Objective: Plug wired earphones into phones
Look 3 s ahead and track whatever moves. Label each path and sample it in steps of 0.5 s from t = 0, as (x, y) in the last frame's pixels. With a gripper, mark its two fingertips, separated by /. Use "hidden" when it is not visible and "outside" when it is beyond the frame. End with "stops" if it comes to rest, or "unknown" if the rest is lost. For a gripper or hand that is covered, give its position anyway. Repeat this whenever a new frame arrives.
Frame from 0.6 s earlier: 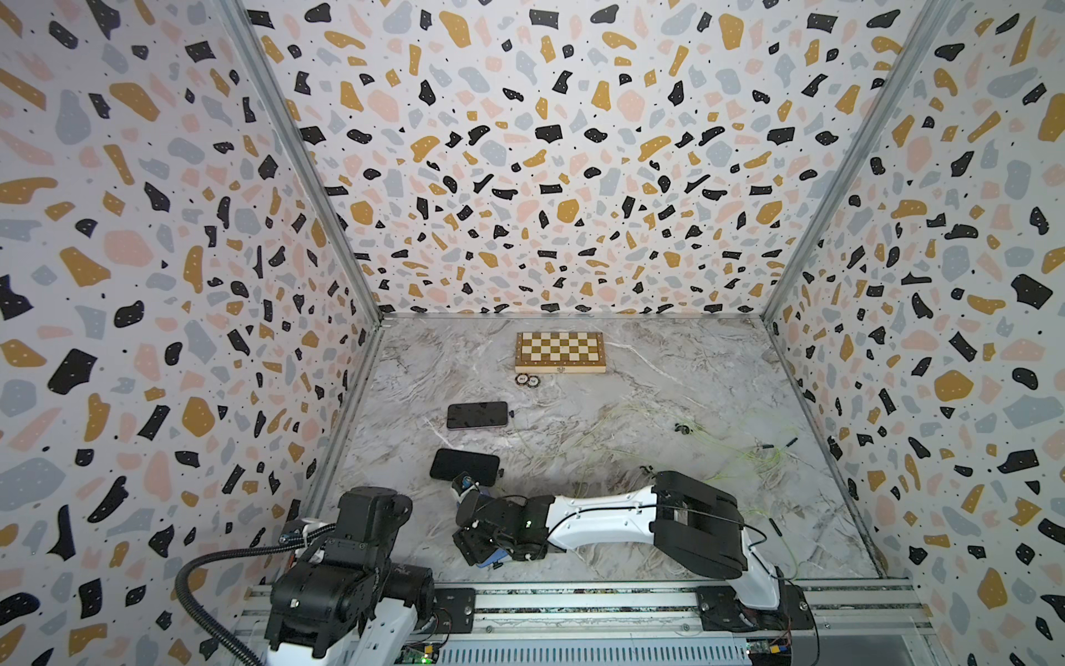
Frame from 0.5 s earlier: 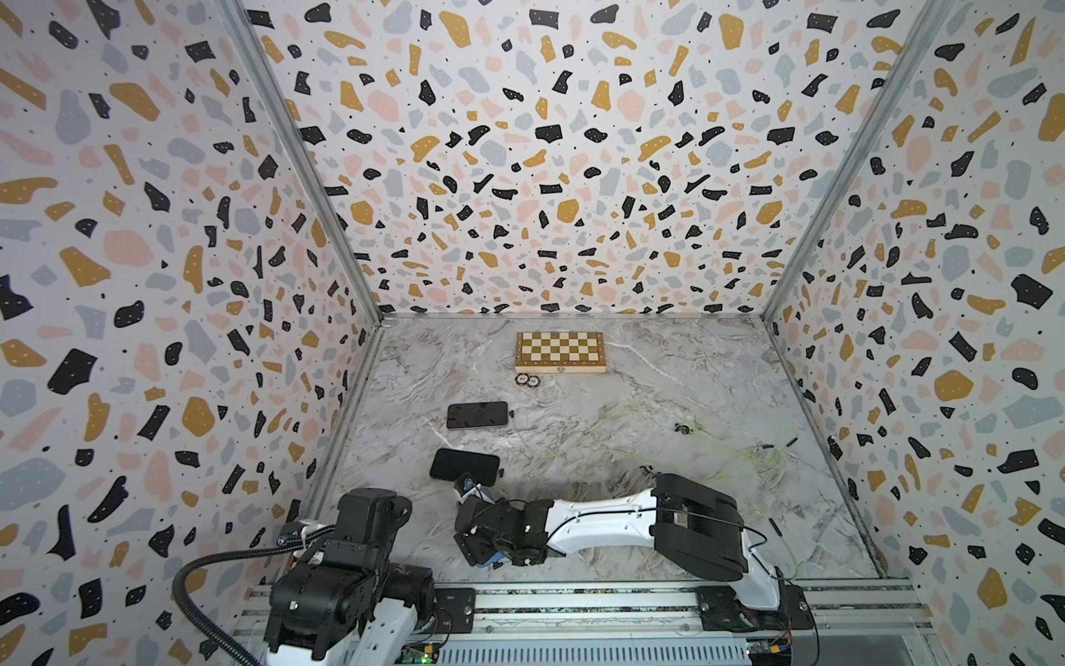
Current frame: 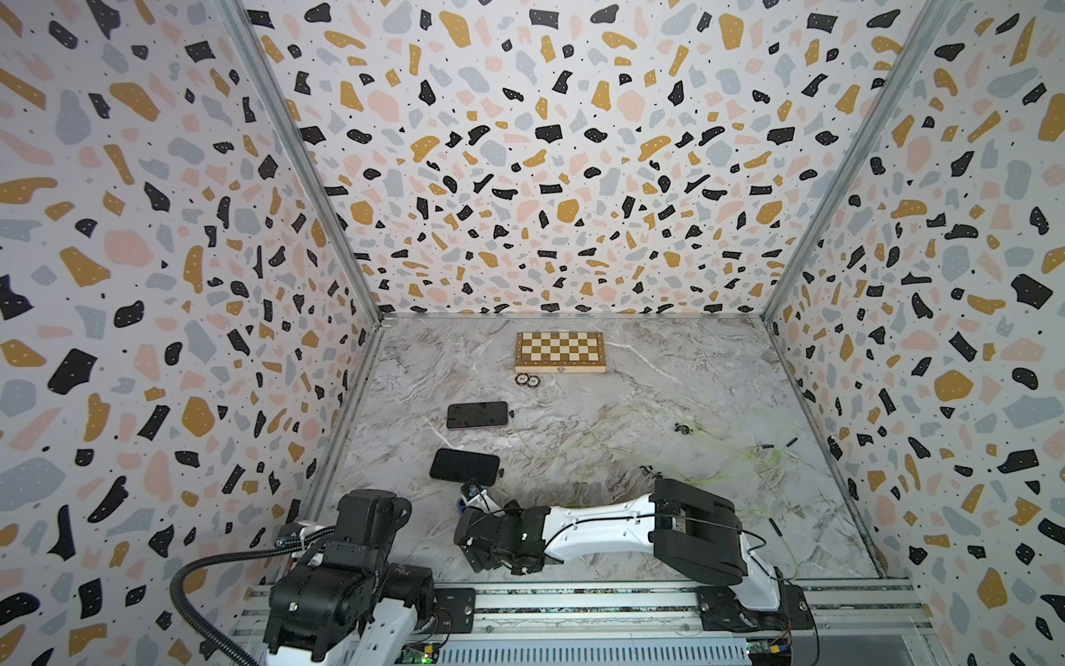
blue phone: (478, 533) (463, 537) stops
robot's left gripper: (362, 562)/(382, 504) (362, 563)/(382, 505) (359, 562)/(380, 504) (370, 516)/(402, 469) (391, 446)/(436, 424) (406, 433)/(453, 428) (417, 431)/(461, 430)
robot's right gripper: (468, 546)/(502, 519) (465, 552)/(488, 528) (450, 543)/(466, 512) (479, 524)/(500, 485) (604, 442)/(648, 415) (703, 412)/(751, 413) (689, 418)/(731, 413)

